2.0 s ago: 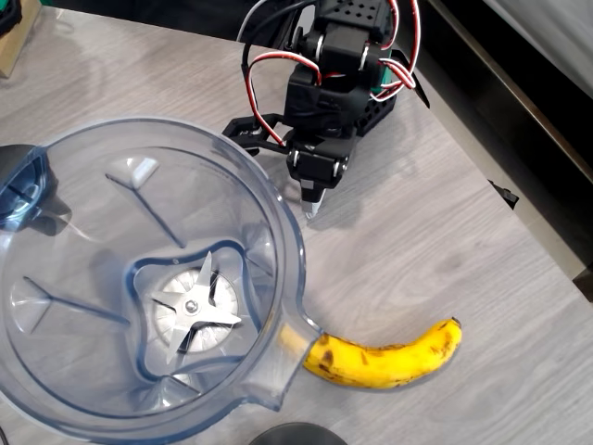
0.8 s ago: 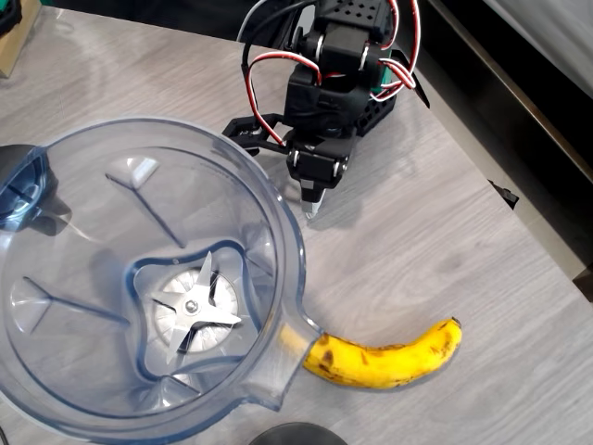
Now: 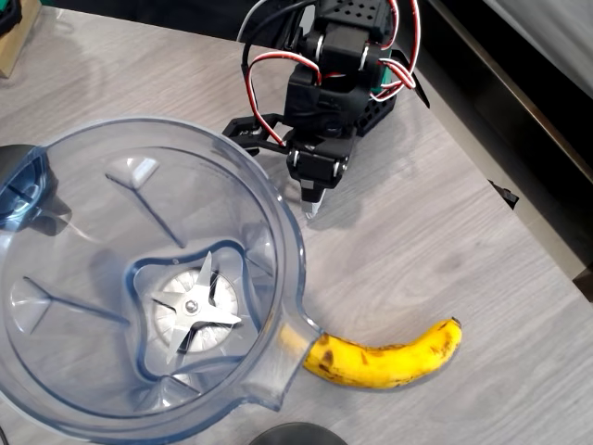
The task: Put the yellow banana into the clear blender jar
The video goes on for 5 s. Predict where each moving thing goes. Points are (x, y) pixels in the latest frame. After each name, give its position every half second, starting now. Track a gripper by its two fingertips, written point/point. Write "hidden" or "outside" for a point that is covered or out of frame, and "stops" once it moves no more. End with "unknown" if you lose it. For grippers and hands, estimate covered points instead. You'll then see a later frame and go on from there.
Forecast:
yellow banana: (372, 360) (372, 360) (372, 360) (372, 360) (372, 360) (372, 360) (372, 360) (372, 360) (372, 360) (375, 359) (388, 357)
gripper: (312, 210)/(312, 210) (318, 211)/(318, 211) (338, 217)/(338, 217) (385, 237)/(385, 237) (438, 300)/(438, 300) (434, 342)/(437, 352) (418, 337)/(430, 391) (420, 330)/(433, 381) (429, 332)/(445, 382) (432, 340)/(441, 367) (439, 343)/(445, 359)

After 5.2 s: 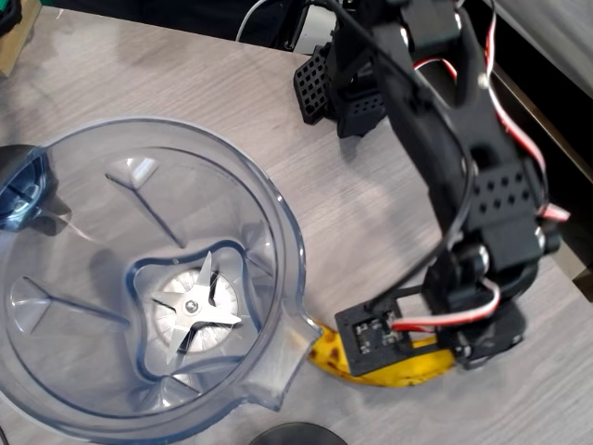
yellow banana: (394, 356) (480, 356) (498, 252) (319, 123) (178, 188) (163, 310) (129, 338) (121, 339) stops
gripper: (454, 345)/(460, 361) (555, 326)/(571, 341) outside outside (215, 186)/(207, 161) (189, 349)/(175, 363) (140, 366)/(107, 397) (250, 261)/(225, 294) (317, 195)/(316, 196) (315, 236)/(315, 236) (314, 234)/(314, 234)

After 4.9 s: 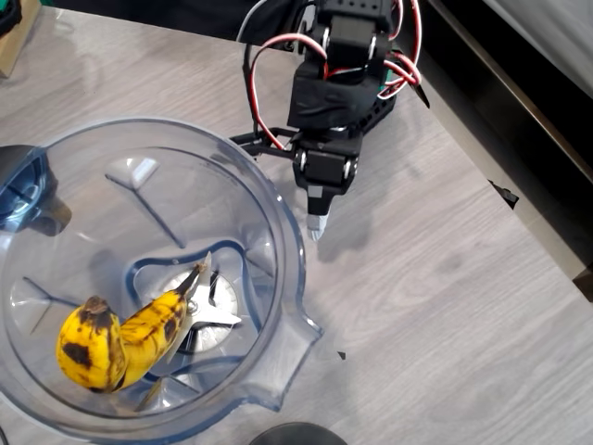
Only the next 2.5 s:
gripper: (315, 236)/(315, 237) (322, 214)/(322, 214) stops

